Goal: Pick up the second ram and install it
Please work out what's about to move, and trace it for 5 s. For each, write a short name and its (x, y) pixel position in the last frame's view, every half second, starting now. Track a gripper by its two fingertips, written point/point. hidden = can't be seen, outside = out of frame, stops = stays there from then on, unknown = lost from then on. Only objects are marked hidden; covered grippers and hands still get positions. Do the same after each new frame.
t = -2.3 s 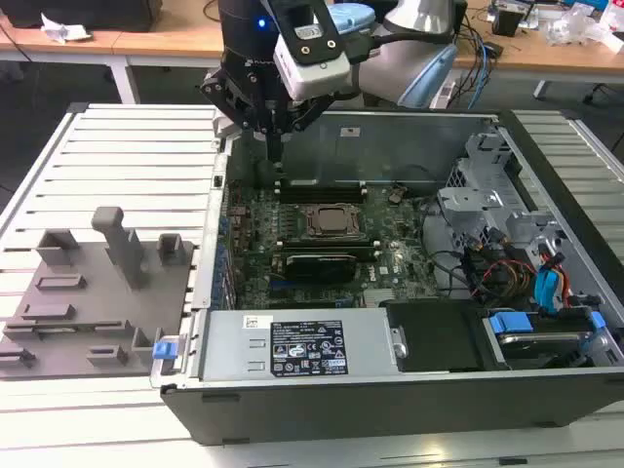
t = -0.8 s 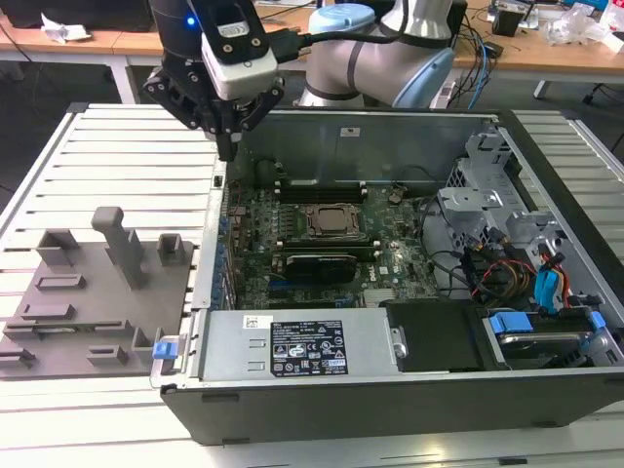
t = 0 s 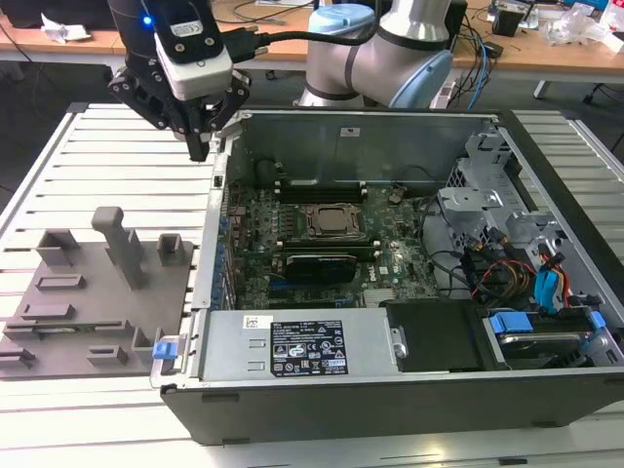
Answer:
black robot gripper: (195, 161)/(202, 161) (180, 161)/(187, 161) (166, 161)/(173, 161) (149, 161)/(156, 161) (132, 162)/(138, 162) (117, 162)/(124, 162) (102, 162)/(109, 162) (87, 162)/(94, 162) (67, 162)/(74, 162) (49, 162)/(56, 162) (35, 162)/(42, 162)

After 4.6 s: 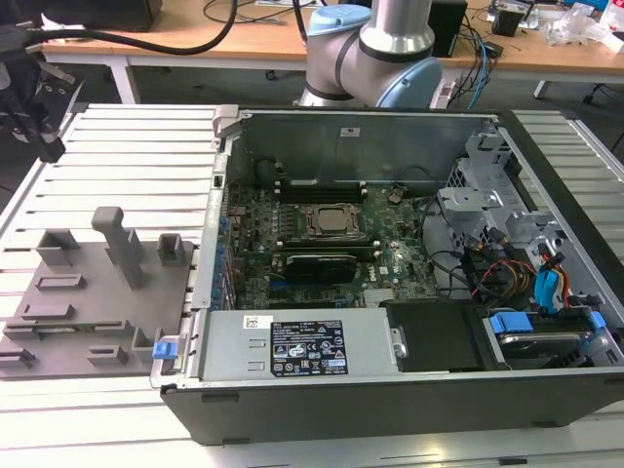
black robot gripper: (47, 162)/(54, 162) (32, 163)/(39, 163) (18, 171)/(24, 171) (9, 187)/(16, 187) (4, 197)/(11, 197) (0, 206)/(6, 206) stops

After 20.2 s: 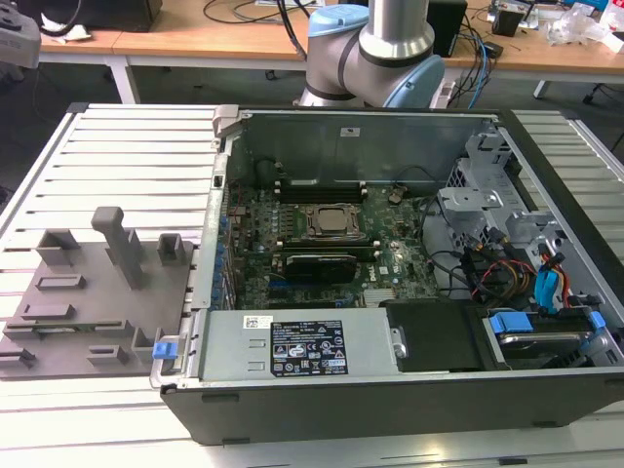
black robot gripper: (4, 202)/(8, 196) (3, 204)/(8, 195) (2, 207)/(9, 194) (1, 209)/(9, 194) (0, 212)/(9, 195) (0, 216)/(9, 199) (0, 224)/(10, 207) (0, 230)/(12, 213) (1, 234)/(14, 217) (3, 238)/(16, 220) (6, 244)/(19, 226)

